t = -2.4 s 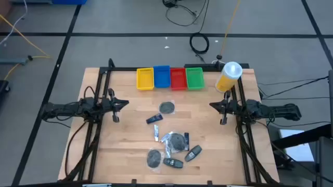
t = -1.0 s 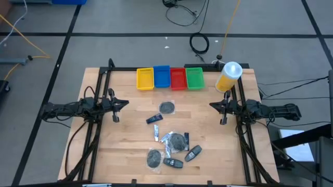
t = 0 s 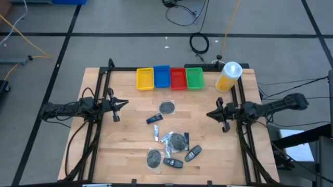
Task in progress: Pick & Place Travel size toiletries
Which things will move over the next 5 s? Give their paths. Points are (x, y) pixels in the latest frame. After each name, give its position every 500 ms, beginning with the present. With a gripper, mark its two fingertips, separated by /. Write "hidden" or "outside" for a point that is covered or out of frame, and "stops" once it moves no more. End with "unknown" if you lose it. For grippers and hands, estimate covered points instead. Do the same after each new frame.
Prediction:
dark gray deodorant bottle: (193, 153) (193, 153) (193, 153) (193, 153) (191, 137) (189, 117) (190, 97) (191, 78) stops
robot's left gripper: (129, 101)/(130, 102) (129, 101)/(129, 101) (129, 101)/(130, 101) (130, 101)/(130, 102) (135, 104)/(135, 104) (142, 101)/(142, 102) (154, 102)/(155, 103) (156, 104)/(156, 105) (156, 108)/(156, 108) (152, 108)/(154, 114) (150, 113)/(152, 120)
robot's right gripper: (206, 116)/(206, 116) (196, 126)/(196, 121) (197, 150)/(191, 140) (198, 156)/(192, 146) (193, 150)/(191, 144) (194, 105)/(198, 100) (195, 81)/(200, 80) (191, 81)/(197, 79) (190, 81)/(197, 79) (185, 89)/(191, 83) (186, 122)/(187, 113)

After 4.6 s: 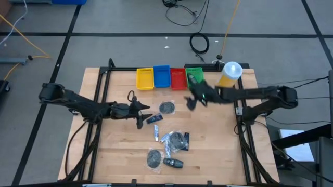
dark blue tube: (155, 119) (155, 119) (155, 119) (154, 119) (151, 122) hidden hidden hidden hidden (145, 81) (145, 81)
robot's left gripper: (151, 108)/(153, 115) (151, 113)/(153, 121) (152, 115)/(156, 123) (152, 118)/(154, 122) (149, 114)/(151, 116) (142, 80)/(145, 81) (144, 78)/(148, 79) (142, 76)/(147, 76) (144, 76)/(152, 78) (153, 99)/(159, 105) (158, 104)/(164, 106)
robot's right gripper: (184, 97)/(189, 90) (186, 123)/(187, 115) (185, 128)/(186, 119) (185, 130)/(186, 121) (185, 129)/(186, 121) (185, 128)/(186, 119) (185, 128)/(186, 119) (184, 128)/(186, 119) (184, 128)/(185, 119) (181, 129)/(182, 120) (179, 128)/(180, 119)

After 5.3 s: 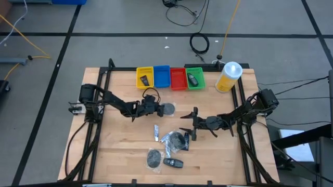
round gray pad in plastic wrap: (168, 109) (169, 112) (171, 115) (172, 114) (174, 106) (176, 91) (178, 77) (178, 79) stops
robot's left gripper: (159, 105)/(164, 108) (164, 108)/(165, 109) (168, 109)/(168, 109) (169, 110)/(169, 110) (161, 99)/(164, 106) (152, 98)/(157, 105) (152, 99)/(157, 105) (153, 99)/(157, 106) (153, 103)/(157, 110) (157, 125)/(158, 133) (154, 129)/(157, 133)
robot's right gripper: (179, 127)/(180, 118) (179, 128)/(180, 118) (178, 124)/(179, 116) (178, 118)/(178, 115) (183, 103)/(183, 102) (185, 79)/(185, 79) (183, 78)/(183, 78) (174, 78)/(178, 75) (178, 106)/(180, 100) (191, 132)/(192, 127) (190, 131)/(191, 127)

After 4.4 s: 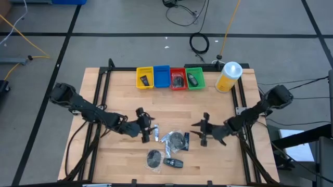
small white toothpaste tube: (156, 132) (156, 132) (160, 131) (163, 130) (163, 130) (163, 130) (161, 128) (160, 126) (158, 123) (160, 121) hidden
robot's left gripper: (156, 120)/(158, 128) (154, 130)/(157, 135) (157, 126)/(161, 130) (160, 123)/(164, 128) (159, 122)/(165, 129) (159, 118)/(165, 126) (160, 120)/(166, 129) (157, 114)/(161, 122) (156, 119)/(161, 126) (158, 119)/(160, 121) (166, 86)/(167, 87)

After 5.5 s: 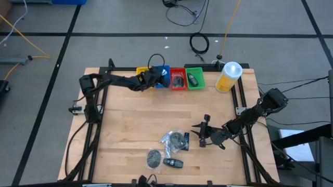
round gray pad in plastic wrap: (177, 140) (177, 140) (177, 140) (177, 140) (177, 139) (176, 137) (179, 118) (182, 89) (180, 81) stops
robot's left gripper: (163, 75)/(164, 75) (161, 76)/(165, 77) (162, 85)/(168, 91) (164, 119)/(167, 128) (172, 128)/(173, 137) (173, 129)/(173, 135) (167, 120)/(167, 125) (156, 108)/(158, 113) (158, 107)/(160, 112) stops
robot's right gripper: (191, 130)/(191, 126) (191, 130)/(191, 126) (190, 132)/(191, 128) (186, 149)/(184, 140) (184, 150)/(180, 143) (179, 139)/(179, 136) (178, 122)/(178, 122) (181, 79)/(181, 79) (180, 76)/(180, 75) (180, 78)/(180, 77) (178, 71)/(180, 66)

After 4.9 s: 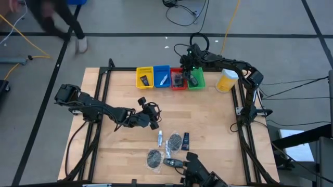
small white toothpaste tube: (160, 138) (160, 138) (160, 138) (160, 138) (160, 138) (160, 138) (160, 138) (161, 138) (162, 137) (162, 135) (163, 112)
robot's left gripper: (159, 105)/(161, 110) (158, 104)/(161, 109) (159, 120)/(160, 125) (157, 136)/(157, 142) (158, 128)/(159, 135) (152, 122)/(159, 129) (156, 133)/(161, 140) (159, 135)/(162, 143) (159, 133)/(162, 141) (159, 135)/(160, 136) (162, 115)/(162, 115)
robot's right gripper: (178, 71)/(180, 68) (173, 82)/(174, 77) (180, 122)/(181, 118) (184, 135)/(184, 132) (185, 135)/(185, 131) (184, 133)/(184, 130) (184, 133)/(184, 129) (184, 133)/(184, 129) (184, 132)/(184, 129) (184, 132)/(184, 129) (183, 128)/(183, 124)

